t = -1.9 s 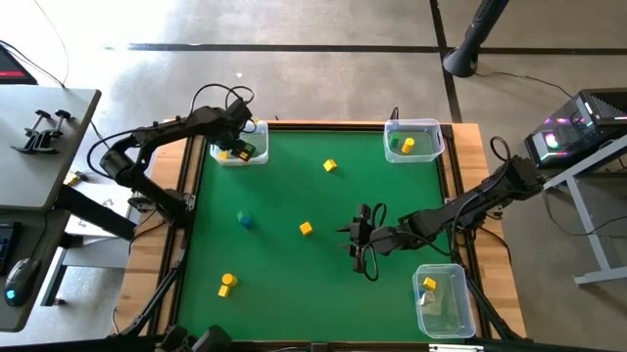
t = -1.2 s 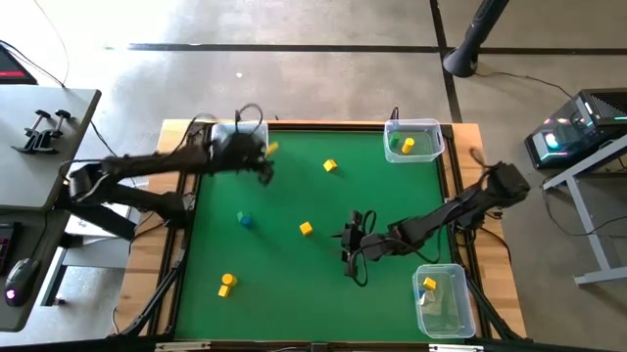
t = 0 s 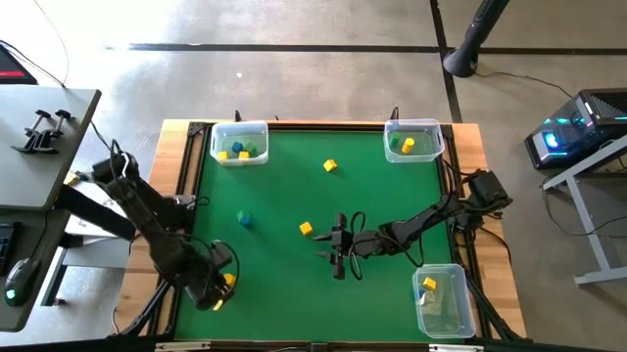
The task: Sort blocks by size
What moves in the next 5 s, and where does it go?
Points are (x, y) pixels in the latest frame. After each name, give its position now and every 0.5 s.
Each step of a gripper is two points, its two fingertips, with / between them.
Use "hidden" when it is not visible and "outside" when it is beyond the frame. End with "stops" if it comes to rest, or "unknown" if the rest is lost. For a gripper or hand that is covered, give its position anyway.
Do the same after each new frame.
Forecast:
large yellow cylinder: (229, 280) hidden hidden hidden hidden (289, 257) (302, 248) (303, 252) (303, 249) stops
robot's left gripper: (215, 276)/(220, 283) (218, 271)/(229, 283) (223, 270)/(231, 281) (224, 274)/(232, 285) (234, 273)/(236, 278) (292, 256)/(293, 262) (297, 246)/(297, 252) (298, 249)/(298, 255) (299, 242)/(299, 248) stops
robot's right gripper: (312, 252)/(313, 241) (312, 252)/(313, 241) (312, 253)/(313, 242) (312, 255)/(313, 244) (314, 265)/(313, 253) (319, 262)/(319, 250) (313, 251)/(315, 239) (310, 259)/(309, 247) stops

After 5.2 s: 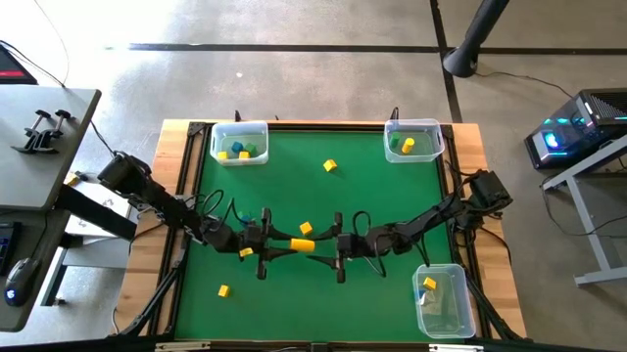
large yellow cylinder: (303, 245) (303, 244) (325, 222) (358, 189) (409, 141) (416, 133) (416, 134) (415, 135) (415, 135) hidden (415, 135)
robot's left gripper: (298, 240)/(298, 247) (298, 240)/(298, 247) (298, 236)/(298, 247) (297, 232)/(299, 247) (297, 231)/(299, 246) (298, 226)/(300, 241) (298, 226)/(300, 241) (298, 226)/(300, 241) (298, 226)/(300, 241) (299, 225)/(300, 240) (300, 220)/(302, 233)
robot's right gripper: (308, 258)/(307, 243) (307, 252)/(307, 241) (309, 245)/(310, 235) (376, 184)/(382, 177) (414, 138)/(421, 135) (414, 134)/(421, 131) (414, 136)/(421, 132) (412, 131)/(423, 126) (413, 113)/(425, 107) (367, 155)/(374, 144) (349, 210)/(354, 197)

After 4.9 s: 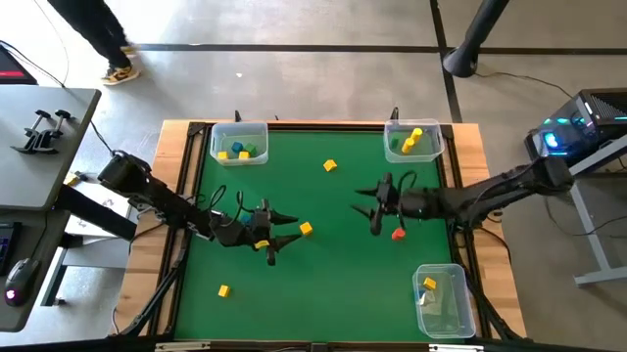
robot's left gripper: (300, 221)/(302, 235) (300, 218)/(303, 231) (282, 205)/(286, 220) (267, 203)/(272, 217) (274, 205)/(280, 218) (260, 208)/(264, 221) (239, 217)/(244, 231) (238, 227)/(242, 240) (242, 214)/(247, 227) (243, 210)/(249, 223) (230, 209)/(234, 223)
robot's right gripper: (350, 205)/(354, 192) (341, 230)/(345, 217) (336, 235)/(340, 222) (336, 234)/(340, 222) (336, 232)/(339, 220) (316, 255)/(315, 239) (308, 259)/(307, 243) stops

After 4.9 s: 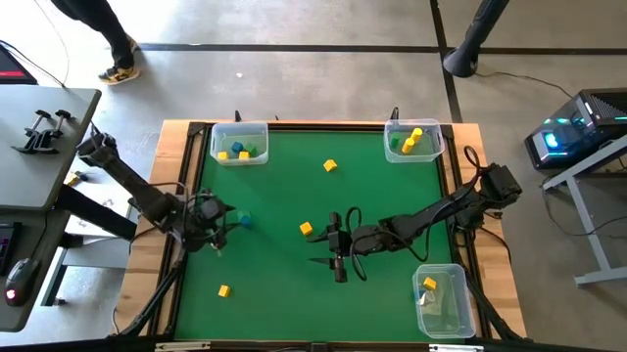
green block: (243, 216) (243, 216) (243, 216) (241, 216) (240, 216) (240, 216) (240, 216) hidden (279, 225) (307, 250) (313, 253)
robot's left gripper: (235, 209)/(240, 223) (225, 210)/(231, 222) (236, 209)/(242, 221) (237, 209)/(244, 221) (240, 209)/(246, 221) (242, 213)/(245, 220) (240, 210)/(243, 215) (236, 197)/(239, 202) (284, 225)/(284, 232) (312, 248)/(311, 255) (312, 251)/(311, 258)

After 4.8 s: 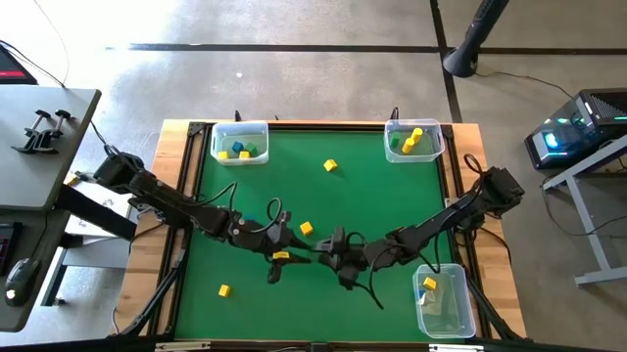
green block: (312, 253) (313, 252) (313, 252) (330, 250) (374, 262) (416, 284) hidden hidden hidden hidden hidden
robot's left gripper: (312, 251)/(311, 258) (311, 251)/(310, 258) (311, 243)/(310, 259) (302, 231)/(303, 247) (300, 230)/(301, 246) (300, 228)/(301, 244) (300, 226)/(301, 242) (300, 226)/(301, 242) (300, 225)/(302, 242) (304, 224)/(306, 240) (320, 230)/(322, 246)
robot's right gripper: (312, 259)/(309, 249) (311, 257)/(310, 256) (312, 256)/(312, 256) (323, 247)/(323, 247) (382, 268)/(382, 268) (436, 285)/(436, 285) (446, 284)/(446, 284) (448, 288)/(451, 279) (402, 264)/(406, 255) (374, 245)/(378, 237) (337, 251)/(337, 241)

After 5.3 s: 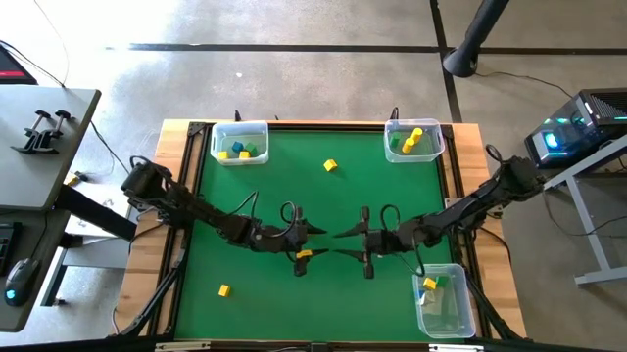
blue cylinder: hidden hidden (250, 222) (250, 221) (250, 220) (251, 221) (266, 228) (292, 240) (310, 249) (305, 241) (296, 228)
robot's left gripper: (328, 234)/(329, 250) (309, 235)/(312, 252) (261, 223)/(269, 238) (243, 216)/(253, 226) (245, 213)/(256, 224) (252, 212)/(259, 219) (273, 220)/(276, 225) (296, 230)/(297, 238) (317, 245)/(317, 253) (316, 242)/(318, 252) (294, 222)/(299, 230)
robot's right gripper: (334, 250)/(333, 239) (334, 268)/(332, 248) (335, 272)/(333, 253) (336, 272)/(333, 253) (336, 272)/(333, 253) (336, 272)/(333, 253) (335, 257)/(335, 240) (310, 246)/(312, 229) (309, 260)/(310, 243) (311, 255)/(312, 246) (331, 230)/(332, 229)

